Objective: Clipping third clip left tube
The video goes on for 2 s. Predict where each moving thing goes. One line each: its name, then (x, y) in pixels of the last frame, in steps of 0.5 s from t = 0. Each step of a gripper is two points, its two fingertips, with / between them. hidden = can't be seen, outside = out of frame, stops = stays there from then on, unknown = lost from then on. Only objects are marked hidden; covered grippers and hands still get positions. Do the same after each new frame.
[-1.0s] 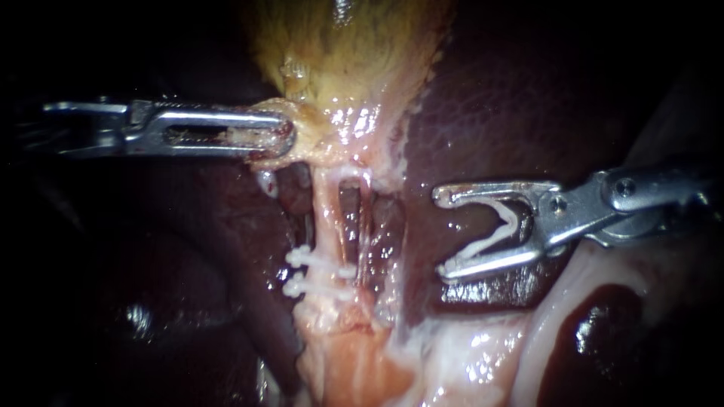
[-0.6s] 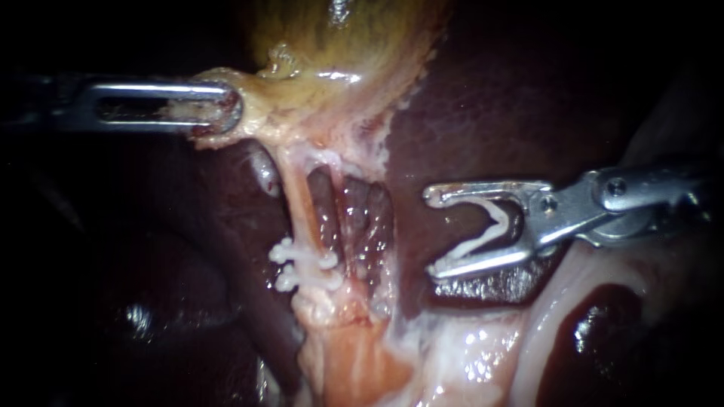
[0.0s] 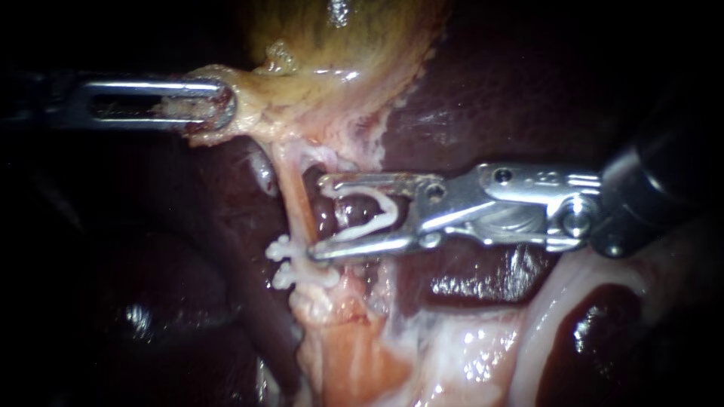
white surgical clip: (360, 217) (308, 213) (279, 203) (277, 207) (275, 189)
right gripper: (320, 183)/(310, 254) (269, 182)/(257, 248) (238, 173)/(223, 240) (232, 193)/(226, 223) (230, 180)/(228, 197)

